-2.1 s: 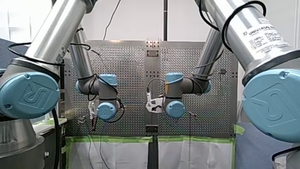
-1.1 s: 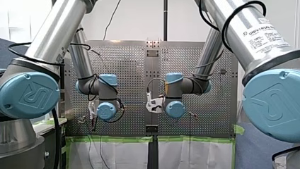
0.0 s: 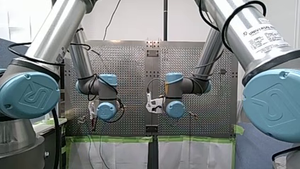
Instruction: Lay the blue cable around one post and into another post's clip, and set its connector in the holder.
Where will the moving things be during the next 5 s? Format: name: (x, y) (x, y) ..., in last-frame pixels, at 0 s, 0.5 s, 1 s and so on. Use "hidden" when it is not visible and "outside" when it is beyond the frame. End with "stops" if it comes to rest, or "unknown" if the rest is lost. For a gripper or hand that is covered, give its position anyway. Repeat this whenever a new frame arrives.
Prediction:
blue cable: (102, 128) (102, 128) (99, 131) (98, 132) (100, 131) (101, 131) (100, 132) (101, 131) (100, 128) (101, 126) (100, 121)
robot's left gripper: (118, 103) (118, 103) (112, 109) (112, 109) (117, 107) (116, 107) (115, 109) (114, 109) (114, 107) (114, 104) (112, 101)
robot's right gripper: (163, 101) (163, 101) (165, 116) (163, 116) (157, 113) (161, 114) (162, 113) (161, 108) (160, 99) (161, 96) (162, 93)

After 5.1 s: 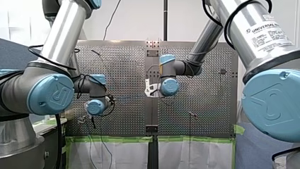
blue cable: (100, 120) (99, 113) (98, 107) (98, 101) (96, 95) (92, 92) (89, 85) (86, 84) (84, 87) (82, 90) (82, 92)
robot's left gripper: (111, 99) (108, 90) (105, 82) (104, 69) (100, 60) (96, 46) (90, 23) (87, 22) (85, 32) (86, 42) (84, 46)
robot's right gripper: (162, 92) (160, 83) (157, 70) (155, 61) (153, 57) (150, 54) (147, 49) (144, 45) (141, 45) (140, 47) (139, 50)

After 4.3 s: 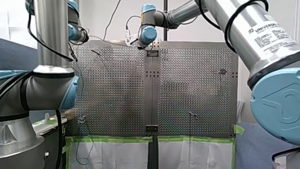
blue cable: (82, 89) (82, 91) (82, 93) (82, 95) (85, 96) (87, 97) (90, 98) (91, 98) (90, 96) (89, 92) (88, 84)
robot's left gripper: (86, 38) (84, 45) (83, 51) (85, 55) (88, 58) (89, 60) (87, 64) (89, 68) stops
robot's right gripper: (140, 45) (139, 49) (140, 51) (141, 52) (142, 54) (143, 54) (144, 55) (149, 57) (154, 61) (158, 69) (163, 85)

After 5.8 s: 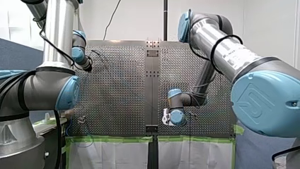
blue cable: (91, 75) (101, 70) (110, 75) (111, 75) stops
robot's left gripper: (89, 69) (90, 69) (90, 69) (90, 70) (90, 70) (92, 72) (92, 73) (87, 76) stops
robot's right gripper: (182, 121) (198, 146) (211, 162) (223, 150) (226, 135) (225, 133) (226, 133) (224, 126) (218, 116) (217, 116) (217, 121)

